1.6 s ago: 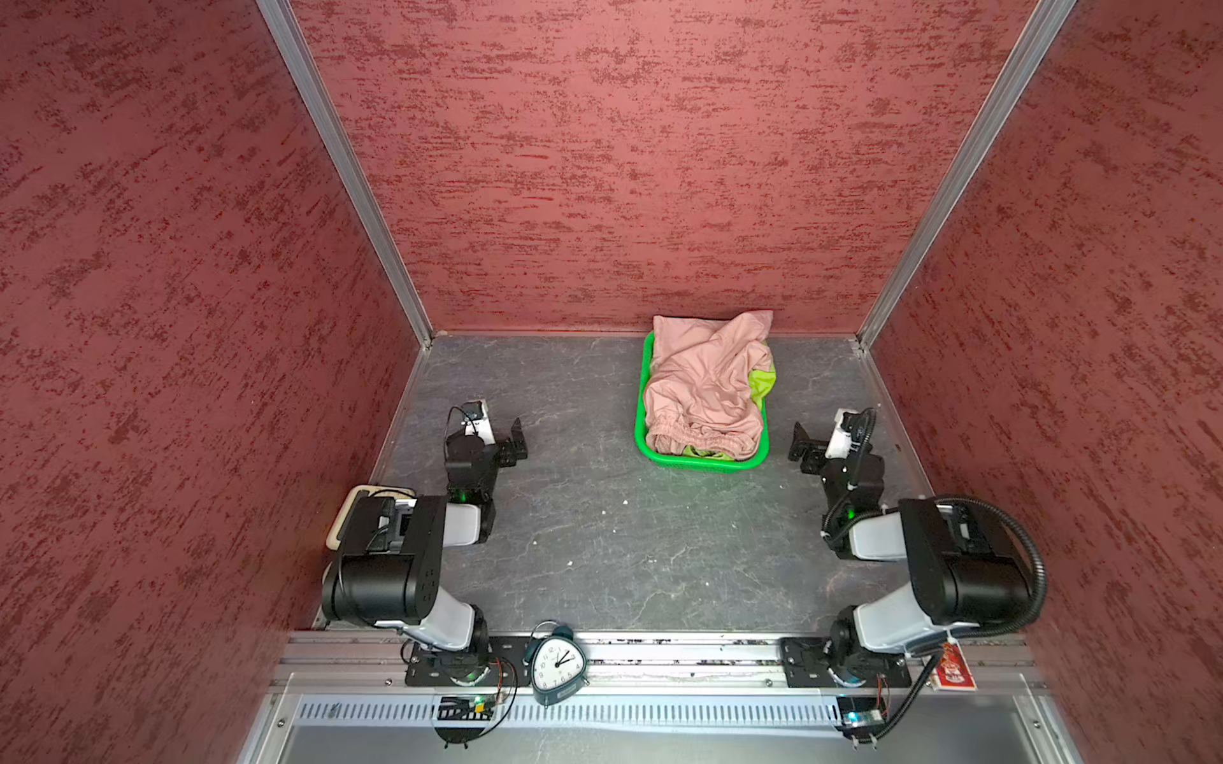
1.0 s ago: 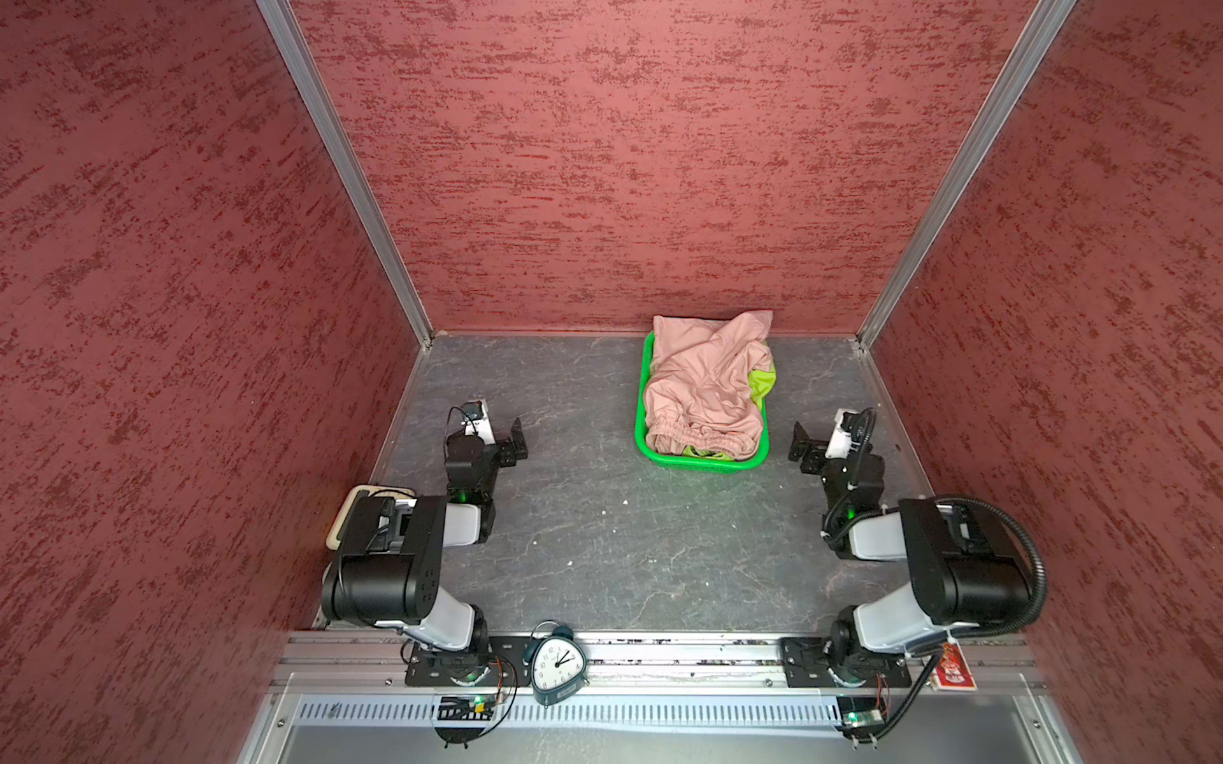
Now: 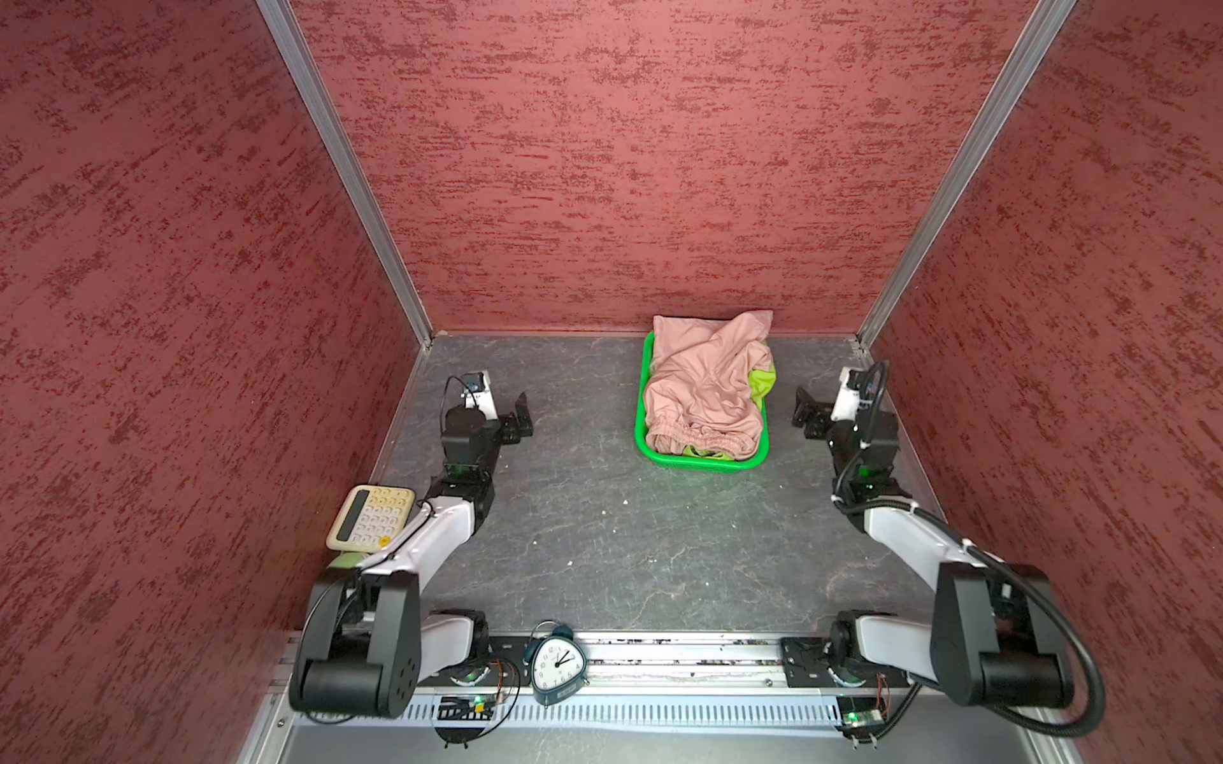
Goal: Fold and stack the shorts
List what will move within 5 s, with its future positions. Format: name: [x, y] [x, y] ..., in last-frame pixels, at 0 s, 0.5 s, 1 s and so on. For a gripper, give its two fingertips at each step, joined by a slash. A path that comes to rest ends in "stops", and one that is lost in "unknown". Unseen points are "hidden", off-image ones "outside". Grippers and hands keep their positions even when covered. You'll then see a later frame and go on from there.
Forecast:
pink shorts: [707, 384] [708, 384] [709, 384] [701, 351] [691, 313] [654, 321] [584, 383] [519, 441] stops
green plastic basket: [701, 399] [701, 399] [701, 399] [701, 399] [701, 399] [701, 399] [701, 399] [702, 399] [709, 397] [770, 393] [811, 389]
lime green shorts: [711, 395] [711, 395] [711, 395] [711, 395] [711, 395] [711, 395] [711, 395] [711, 395] [719, 393] [781, 383] [820, 377]
robot's left gripper: [476, 400]/[524, 396] [630, 348]/[674, 367] [658, 388]/[693, 413] [684, 404]/[685, 405] [700, 328]/[701, 329] [572, 210]/[574, 211] [520, 365]/[522, 365] [534, 405]/[536, 404] [542, 420]/[544, 420] stops
robot's right gripper: [799, 389]/[842, 393] [792, 382]/[835, 388] [790, 401]/[834, 408] [785, 407]/[827, 415] [784, 401]/[825, 408] [764, 375]/[802, 375] [651, 397]/[685, 387] [636, 383]/[672, 376] [647, 385]/[677, 380] [721, 396]/[742, 396] [751, 387]/[769, 388]

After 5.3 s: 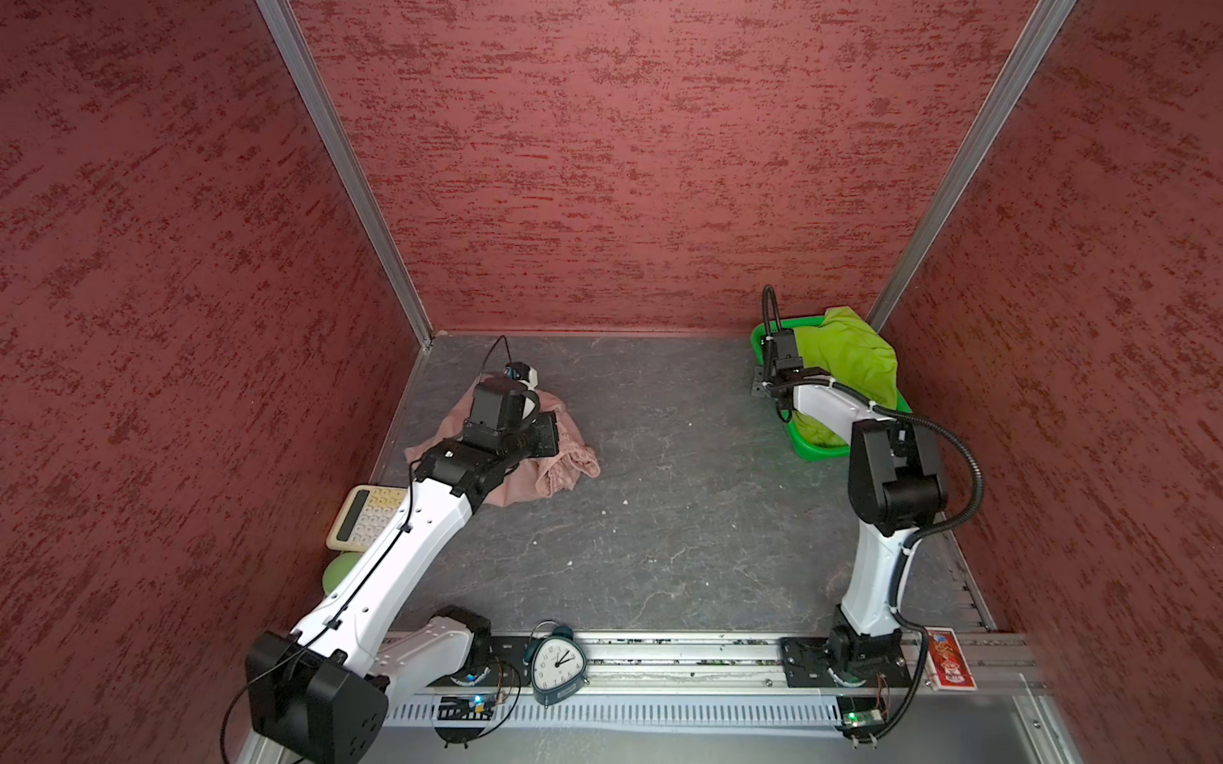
pink shorts: [510, 445] [518, 447] [527, 447] [526, 450] [520, 449] [534, 426] [580, 428] [590, 428] [604, 423] [647, 440] [640, 446]
robot's left gripper: [551, 424]/[553, 424] [551, 415]/[555, 415] [564, 399]/[575, 400] [530, 394]/[578, 395] [509, 445]/[558, 439] [535, 469]/[581, 465] [622, 489]/[665, 510] [656, 471]/[697, 490] [671, 465]/[672, 465] [603, 410]/[603, 410] [622, 479]/[662, 504]
robot's right gripper: [766, 381]/[785, 383] [752, 359]/[787, 363] [650, 480]/[677, 458] [610, 498]/[635, 475] [597, 470]/[608, 462] [628, 412]/[629, 411] [676, 422]/[678, 422] [692, 420]/[693, 421] [699, 412]/[700, 412] [722, 412]/[723, 411] [687, 451]/[689, 450]

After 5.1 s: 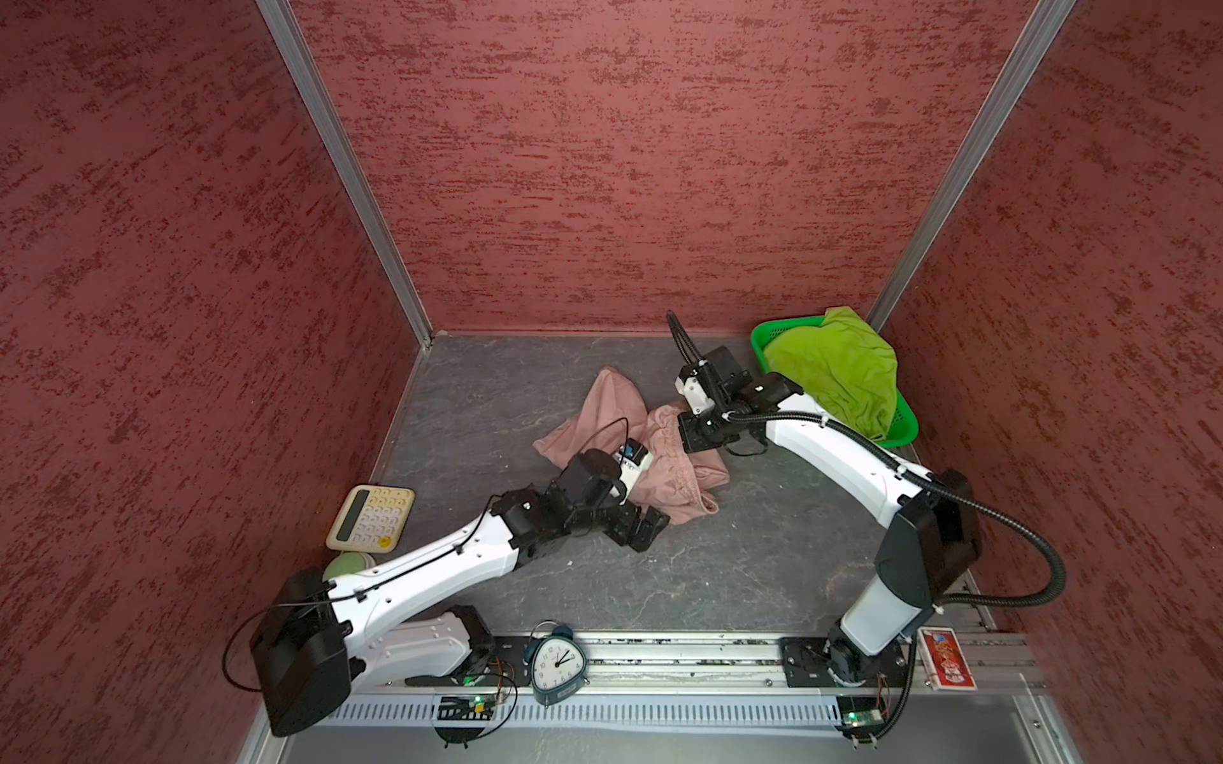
pink shorts: [638, 447] [618, 423] [616, 417] [617, 416] [615, 414] [654, 405] [644, 419] [634, 433] [637, 420] [635, 412] [631, 449]
robot's left gripper: [627, 492]/[667, 519] [652, 487]/[697, 504] [658, 476]/[702, 484] [670, 475]/[713, 483] [683, 469]/[684, 469] [591, 367]/[592, 367] [539, 353]/[540, 353] [515, 347]/[516, 347] [535, 333]/[536, 333] [492, 349]/[494, 349] [503, 332]/[504, 333]
robot's right gripper: [685, 440]/[686, 440] [678, 413]/[680, 413] [695, 402]/[696, 402] [697, 410]/[699, 411] [708, 404]/[710, 404] [742, 376]/[744, 376] [761, 356]/[763, 355] [750, 365]/[751, 364] [724, 357]/[725, 357] [772, 351]/[773, 350] [739, 344]/[741, 344]

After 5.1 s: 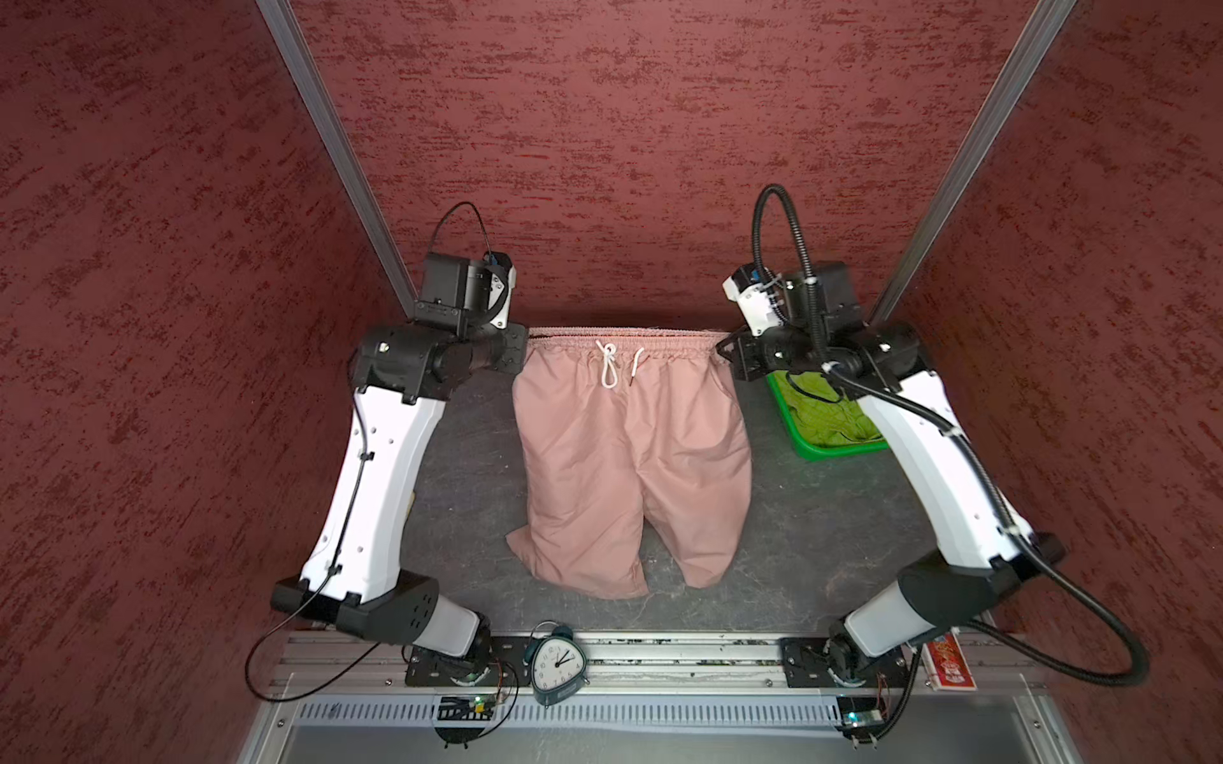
pink shorts: [631, 458] [619, 456] [620, 457] [621, 458] [620, 458] stops
robot's left gripper: [506, 337]/[507, 337] [523, 361]/[524, 361] [459, 350]/[503, 340] [600, 374]/[635, 384] [562, 400]/[599, 403] [518, 426]/[555, 415] [515, 425]/[552, 411] [515, 422]/[552, 408] [523, 404]/[560, 393] stops
robot's right gripper: [726, 347]/[727, 346] [670, 355]/[671, 354] [675, 360]/[705, 356] [732, 462]/[767, 465] [726, 487]/[751, 493] [682, 430]/[683, 430] [647, 450]/[669, 441] [737, 445]/[754, 447] [736, 466]/[757, 470] [737, 458]/[758, 464] [743, 460]/[744, 460]

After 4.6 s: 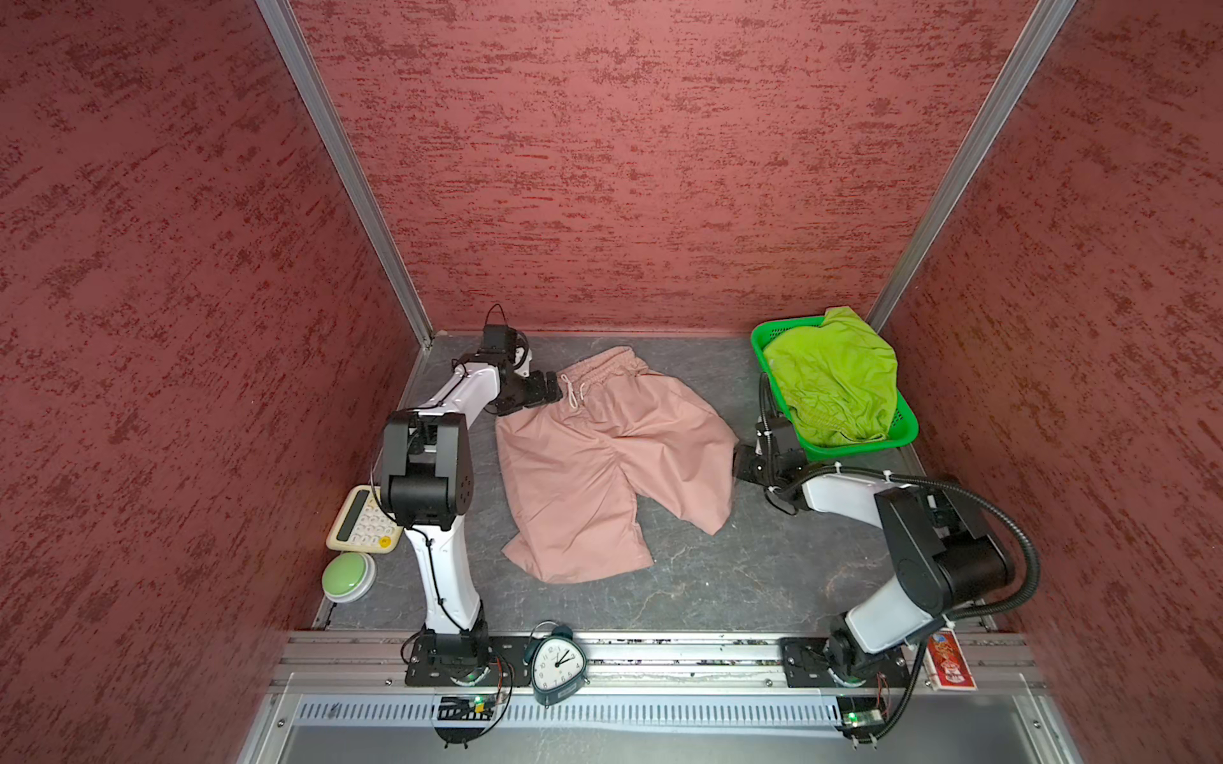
robot's left gripper: [523, 405]/[561, 395] [518, 407]/[555, 396] [532, 383]/[572, 381] [621, 374]/[653, 385] [603, 377]/[635, 381] [555, 377]/[589, 372] [545, 384]/[579, 377] [535, 399]/[568, 386] [517, 380]/[554, 365] [483, 452]/[520, 428] [481, 457]/[517, 432]
robot's right gripper: [734, 458]/[754, 464] [750, 461]/[750, 461] [768, 462]/[787, 470] [753, 465]/[770, 471] [719, 485]/[738, 488] [640, 544]/[661, 531] [654, 509]/[655, 509] [678, 437]/[695, 433] [677, 511]/[705, 508] [654, 559]/[690, 561] [646, 548]/[661, 548]

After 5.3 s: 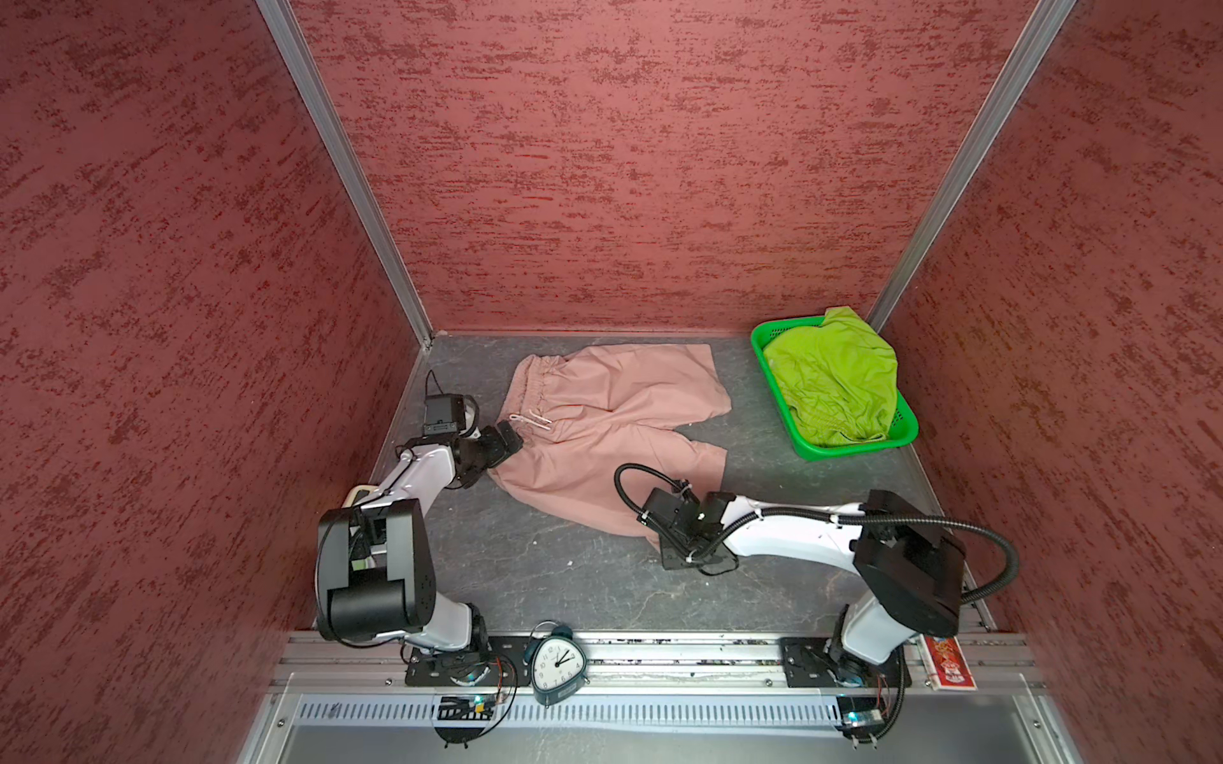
robot's left gripper: [487, 467]/[521, 441] [498, 480]/[530, 452] [486, 475]/[520, 447] [481, 485]/[512, 455] [485, 481]/[512, 455] [503, 467]/[503, 467] [489, 441]/[490, 440] [482, 447]/[483, 446] [473, 453]/[475, 452] [469, 442]/[471, 442] [460, 418]/[461, 417]
robot's right gripper: [681, 553]/[682, 553] [731, 537]/[736, 536] [726, 546]/[760, 545] [701, 576]/[736, 561] [717, 572]/[749, 564] [729, 561]/[731, 561] [750, 520]/[750, 520] [764, 485]/[765, 485] [786, 474]/[787, 474] [777, 423]/[778, 423] [733, 401]/[734, 401]

